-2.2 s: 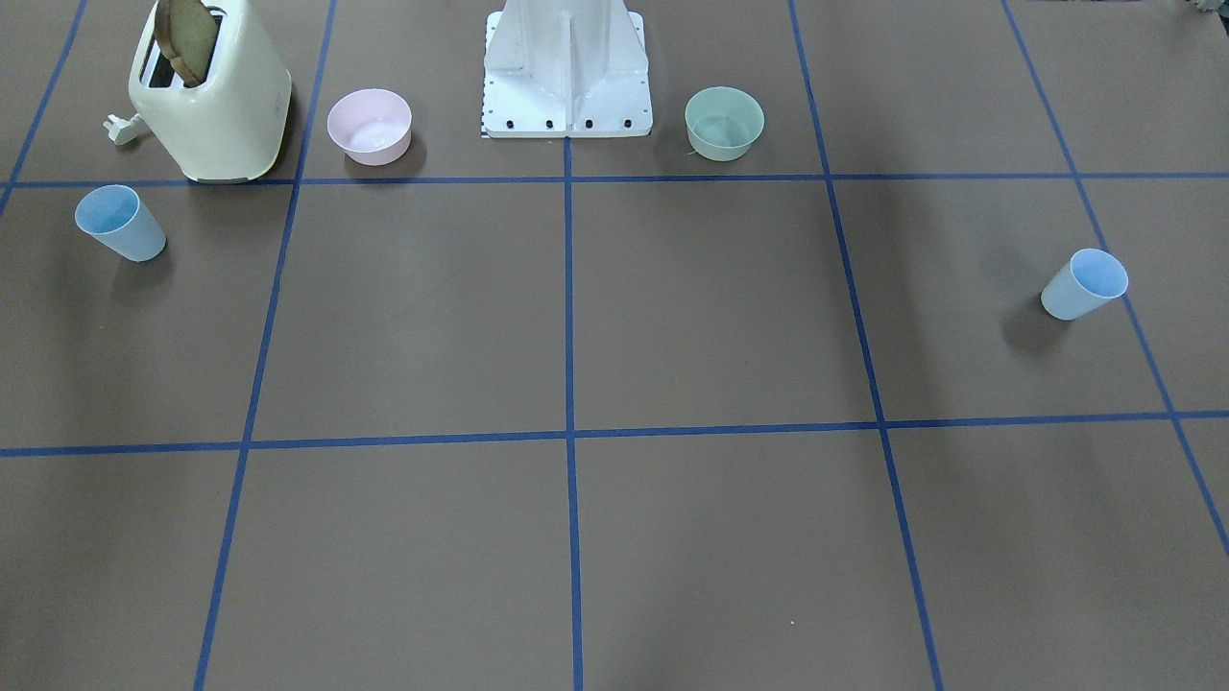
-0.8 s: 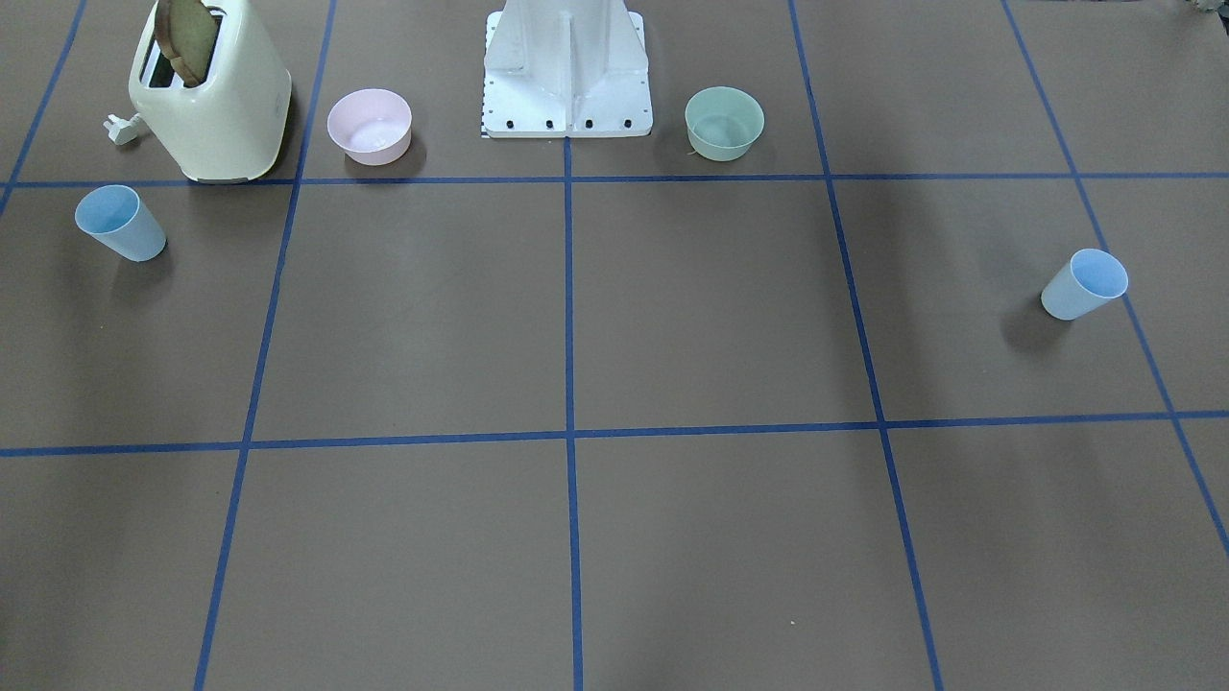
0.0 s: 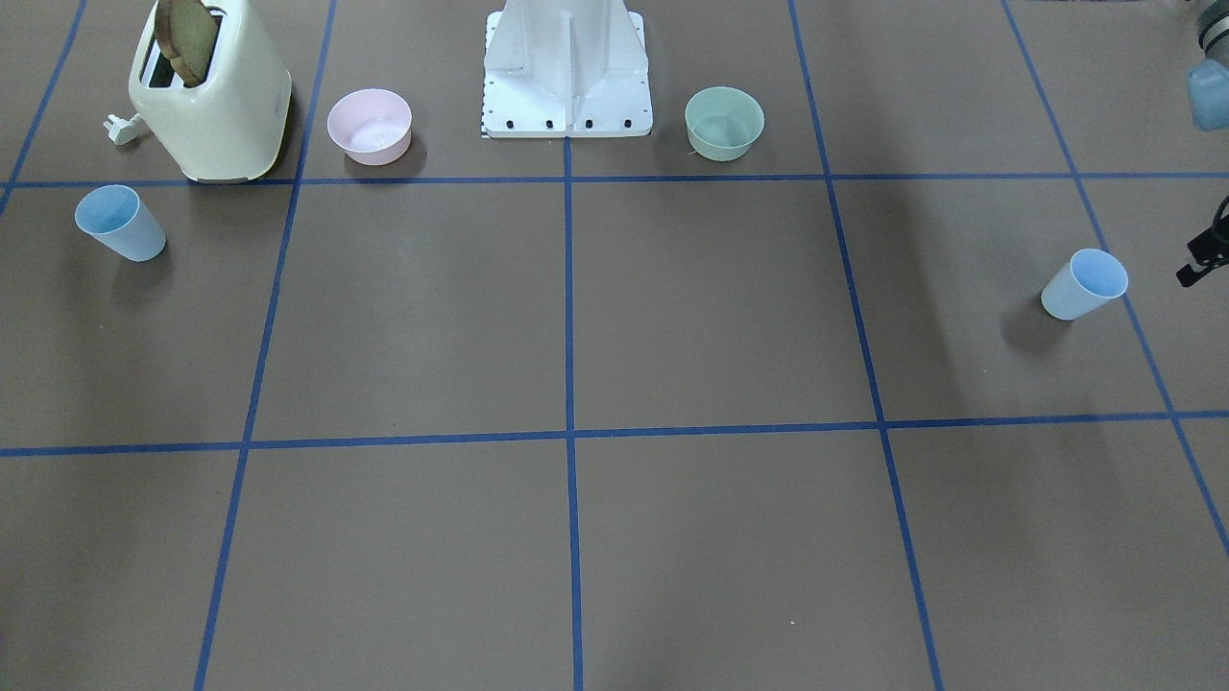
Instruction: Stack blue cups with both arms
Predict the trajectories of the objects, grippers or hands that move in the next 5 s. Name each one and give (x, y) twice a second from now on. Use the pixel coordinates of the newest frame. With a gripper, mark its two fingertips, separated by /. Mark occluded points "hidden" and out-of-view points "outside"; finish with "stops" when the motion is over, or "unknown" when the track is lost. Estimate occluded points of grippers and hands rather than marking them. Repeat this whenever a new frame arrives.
light blue cup: (1085, 284) (1085, 284) (1085, 284) (1085, 284) (1085, 284) (1085, 284) (1085, 284) (1085, 284) (1080, 285) (1040, 293) (1001, 300)
robot's left gripper: outside/(1183, 282) (1227, 290)/(1161, 284) (1210, 285)/(1146, 277) (1193, 284)/(1130, 276) (1175, 287)/(1114, 277) (1166, 294)/(1105, 283) (1160, 299)/(1100, 288) (1150, 300)/(1094, 289) (1128, 301)/(1104, 296) (1113, 299)/(1111, 299) (1067, 305)/(1066, 305)

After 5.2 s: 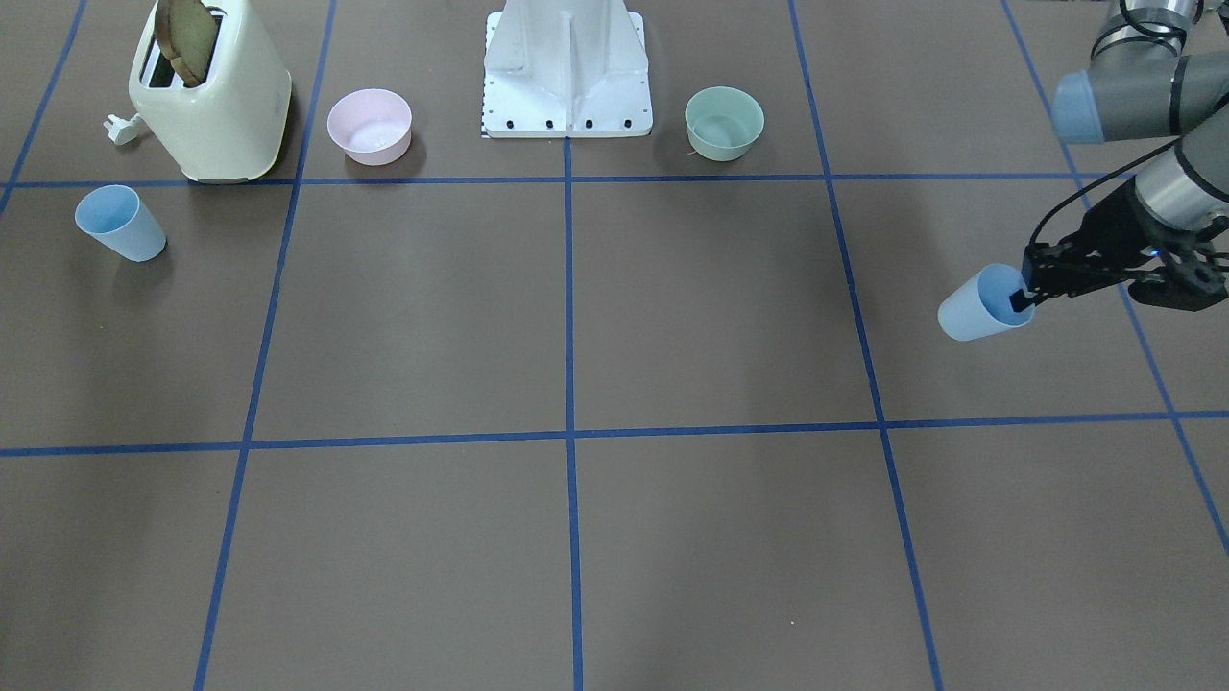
light blue cup: (985, 303) (860, 294) (734, 285) (609, 275) (585, 276) (578, 278) stops
robot's left gripper: (1014, 308)/(1013, 308) (821, 312)/(819, 312) (693, 283)/(691, 283) (630, 270)/(628, 270) (611, 270)/(609, 270) (606, 273)/(604, 273) stops
robot's right gripper: outside outside (48, 256)/outside (78, 245)/(4, 256) (91, 235)/(17, 248) (116, 226)/(46, 240) (115, 213)/(46, 229) (108, 215)/(38, 230) (107, 221)/(41, 235) (112, 223)/(56, 235) (101, 231)/(84, 234)

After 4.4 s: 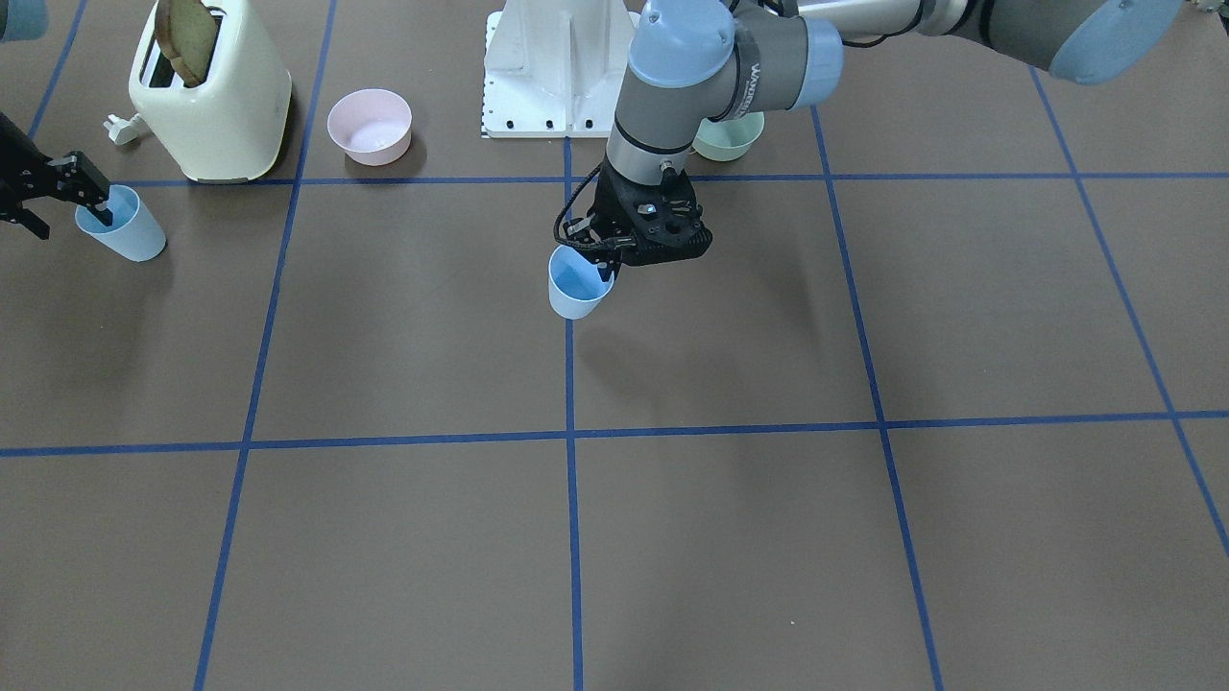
light blue cup: (121, 223) (121, 223) (125, 237) (131, 260) (137, 284) (144, 299) (148, 303) (145, 306) (178, 307) (260, 306) (342, 305)
robot's left gripper: (608, 277)/(607, 277) (610, 280)/(608, 280) (611, 281)/(609, 281) (609, 283)/(607, 283) (599, 277)/(597, 278) (599, 276)/(598, 276) (598, 275)/(595, 276) (605, 272)/(585, 275) (629, 253)/(564, 257) (698, 262)/(629, 259) (849, 290)/(776, 282)
robot's right gripper: (110, 223)/(52, 235) (111, 226)/(68, 235) (97, 235)/(95, 236) (113, 259)/(111, 260) (106, 290)/(104, 290) (112, 307)/(110, 307) (118, 309)/(115, 310) (116, 310)/(114, 310) (112, 318)/(109, 318) (165, 329)/(162, 330) (300, 314)/(297, 315)

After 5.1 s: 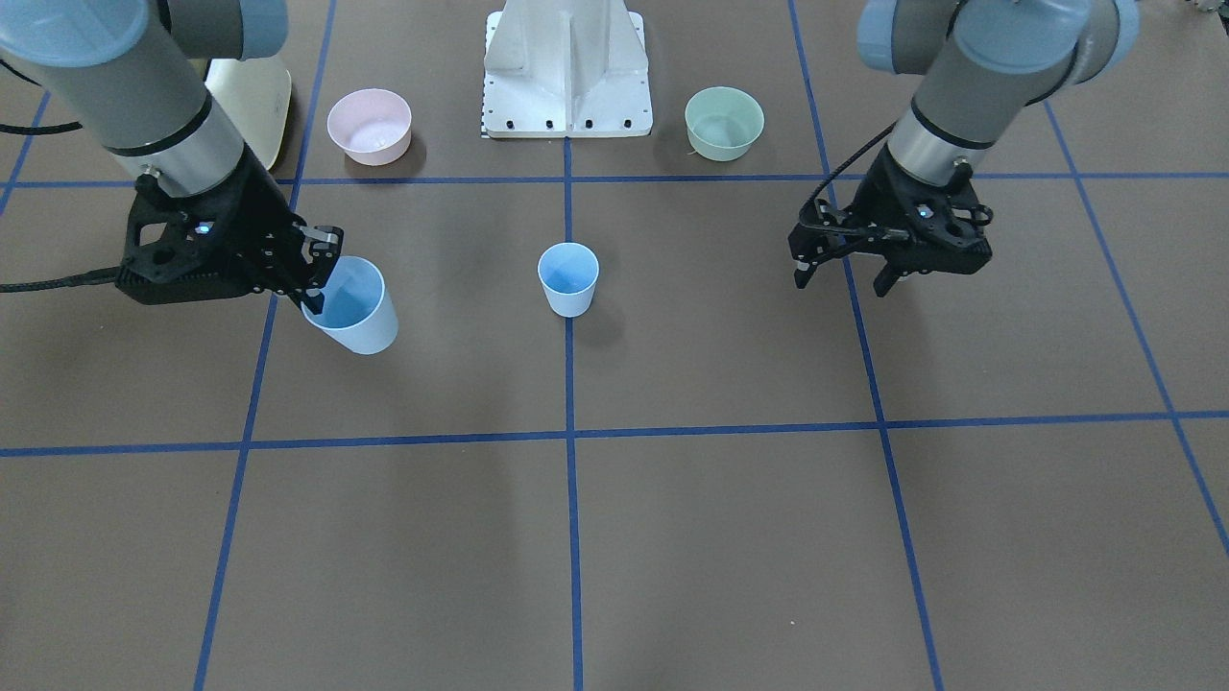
light blue cup: (351, 305) (412, 283) (472, 261) (524, 242) (541, 231) (551, 230) (559, 232) (562, 237) (563, 242) stops
robot's left gripper: (867, 292)/(794, 283) (1016, 301)/(942, 288) (1146, 306)/(1071, 291) (1206, 291)/(1133, 277) (1227, 277)/(1156, 263) outside/(1167, 259) stops
robot's right gripper: (316, 311)/(313, 311) (420, 281)/(417, 281) (475, 257)/(473, 257) (493, 245)/(491, 245) (513, 232)/(510, 232) (526, 227)/(523, 227) (532, 234)/(530, 234) (535, 237)/(533, 237) (539, 241)/(537, 241) (536, 251)/(534, 251) (535, 253)/(532, 253)

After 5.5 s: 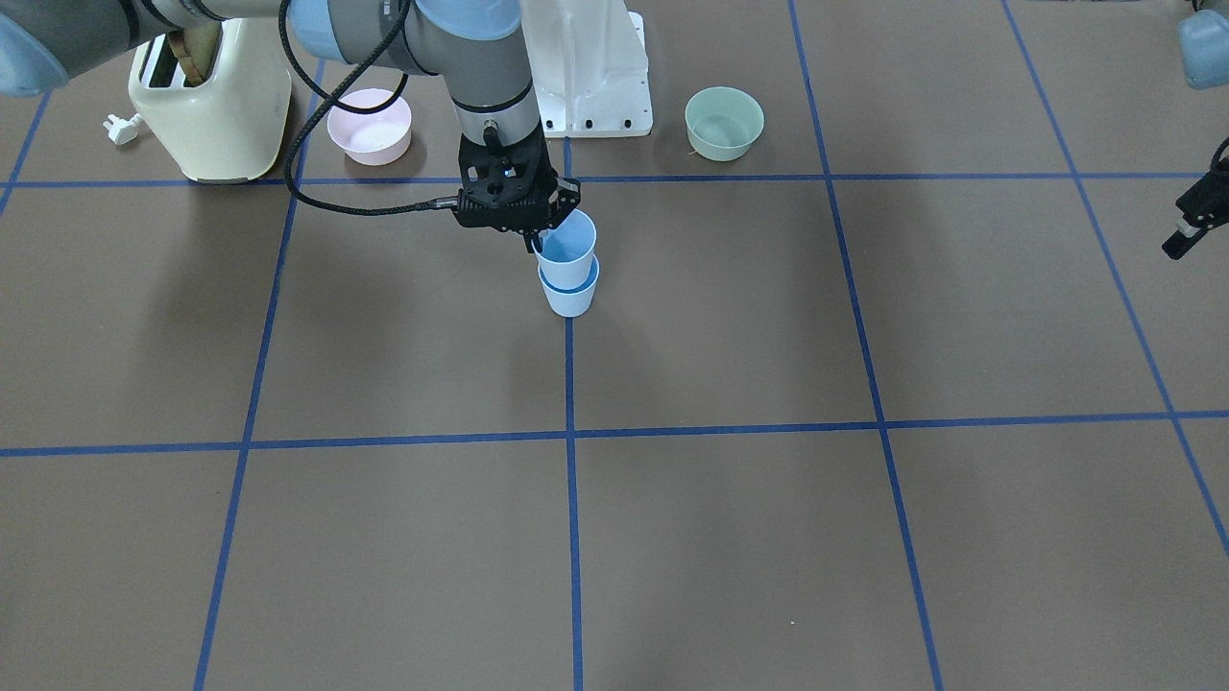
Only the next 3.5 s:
robot's left gripper: outside/(1170, 257) outside/(1170, 257) outside/(1170, 257) outside/(1170, 257) outside/(1169, 252) outside/(1179, 240) outside/(1183, 220) outside/(1195, 200)
robot's right gripper: (537, 251)/(535, 251) (540, 254)/(536, 254) (559, 256)/(511, 259) (493, 294)/(416, 304) (231, 355)/(138, 372) outside outside outside

